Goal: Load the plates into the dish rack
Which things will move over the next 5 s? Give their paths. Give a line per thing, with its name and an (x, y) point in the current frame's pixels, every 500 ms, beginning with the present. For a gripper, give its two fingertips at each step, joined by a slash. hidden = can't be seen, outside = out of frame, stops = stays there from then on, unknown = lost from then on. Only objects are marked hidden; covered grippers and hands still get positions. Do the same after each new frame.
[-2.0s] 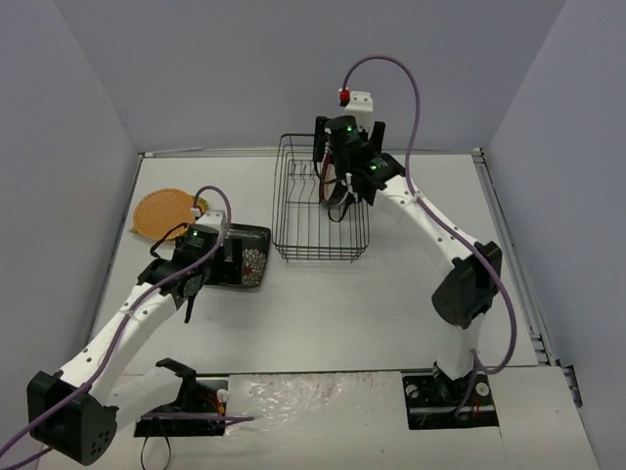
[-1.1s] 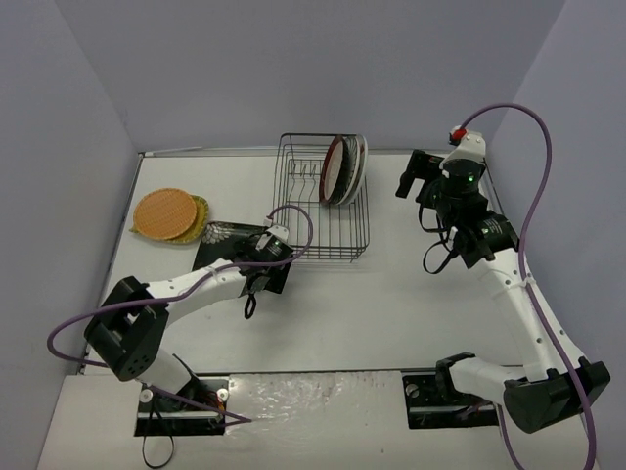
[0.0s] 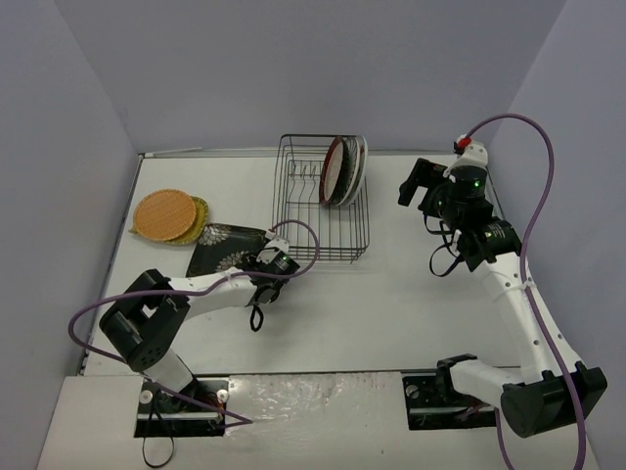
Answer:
black floral square plate: (226, 257) (222, 279) (223, 286) (224, 287) (223, 287) (219, 290) (221, 289) (222, 269) (250, 207) (286, 162) (310, 151)
robot's left gripper: (251, 283)/(254, 284) (249, 311)/(252, 312) (247, 309)/(262, 313) (242, 294)/(256, 297) (246, 291)/(255, 293) (248, 297)/(250, 297) (253, 279)/(254, 279) (240, 259)/(241, 259) (260, 189)/(261, 189) (305, 136)/(305, 136) (323, 129)/(323, 129)

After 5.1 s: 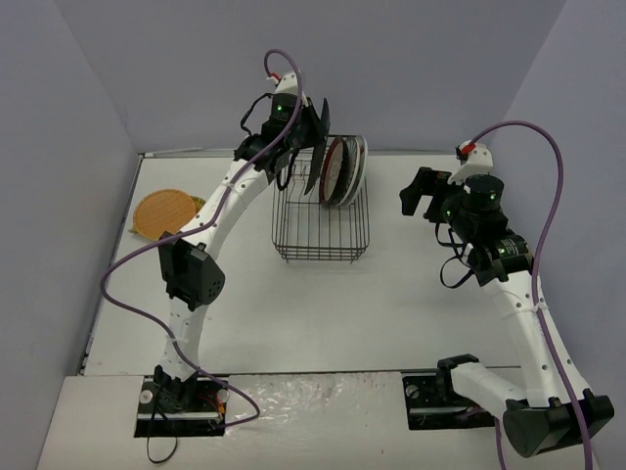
black floral square plate: (317, 148) (319, 151) (319, 151) (321, 152) (319, 159) stops
round orange woven plate: (164, 214) (164, 214) (164, 214) (164, 214) (164, 214) (164, 214) (164, 214) (164, 214) (164, 214) (164, 214) (177, 199)
robot's left gripper: (325, 128)/(326, 127) (326, 130)/(326, 130) (325, 127)/(325, 127) (325, 127)/(325, 127) (325, 141)/(325, 141) (316, 154)/(334, 148) (256, 132)/(288, 130) (171, 202)/(201, 205) (175, 214)/(199, 219) (178, 219)/(195, 223) (185, 223)/(188, 223)
robot's right gripper: (403, 191)/(439, 194) (403, 194)/(438, 197) (404, 194)/(439, 197) (404, 194)/(440, 197) (405, 196)/(441, 199) (406, 197)/(442, 199) (403, 198)/(439, 198) (393, 202)/(428, 200) (393, 203)/(428, 201) stops

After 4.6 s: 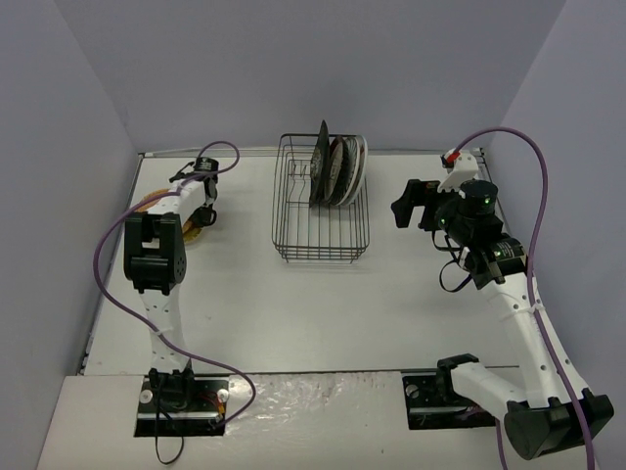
round orange woven plate: (164, 213) (180, 195) (196, 177) (224, 161) (278, 161) (308, 163) (310, 169) (311, 175) stops
robot's left gripper: (180, 222)/(193, 225) (185, 222)/(187, 223) (189, 177)/(190, 177) (244, 138)/(245, 138) (300, 132)/(300, 132) (312, 146)/(312, 146) (316, 160)/(317, 160) (305, 159)/(323, 159) (305, 160)/(321, 160) (301, 173)/(314, 175) (311, 182)/(322, 185)

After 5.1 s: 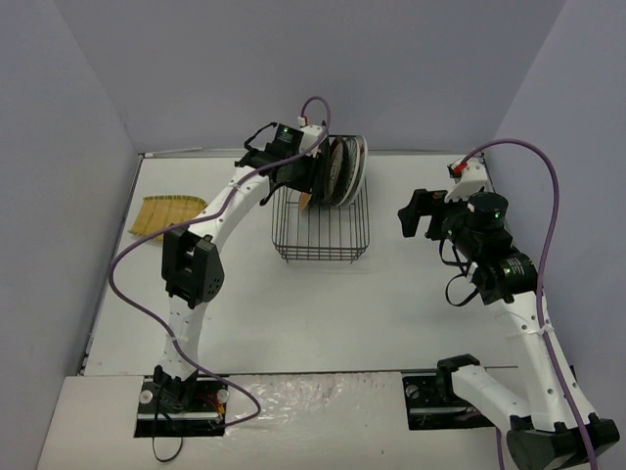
round orange woven plate: (310, 179) (310, 176) (309, 171) (307, 168) (307, 164) (306, 162) (308, 164) (306, 171) stops
robot's left gripper: (312, 186)/(320, 188) (314, 183)/(314, 183) (313, 166)/(313, 166) (310, 153)/(310, 153) (312, 145)/(312, 145) (308, 142)/(308, 142) (310, 145)/(311, 145) (294, 162)/(316, 162) (221, 140)/(256, 140) (187, 219)/(216, 225) (196, 222)/(215, 227)

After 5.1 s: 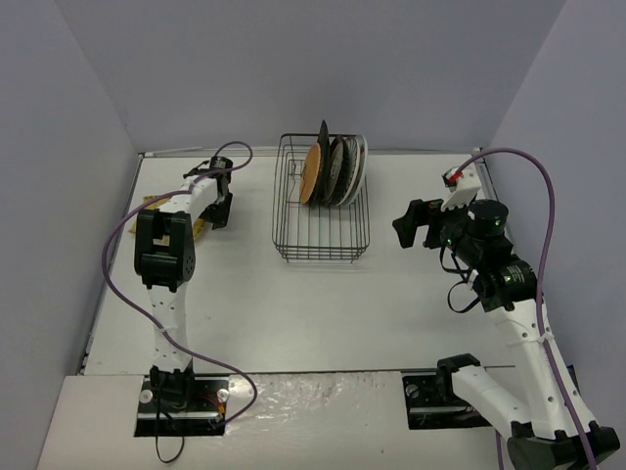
yellow fan-shaped plate: (170, 219) (167, 218) (178, 189) (229, 155) (280, 159) (296, 157) (301, 157) (302, 159) (301, 162) (298, 165) (298, 167)
robot's left gripper: (196, 223)/(213, 228) (200, 228)/(202, 228) (200, 197)/(201, 197) (227, 132)/(229, 132) (292, 142)/(293, 142) (303, 135)/(304, 134) (306, 134)/(307, 134) (311, 141)/(311, 141) (312, 142)/(313, 141) (309, 145)/(310, 145) (306, 150)/(325, 149)

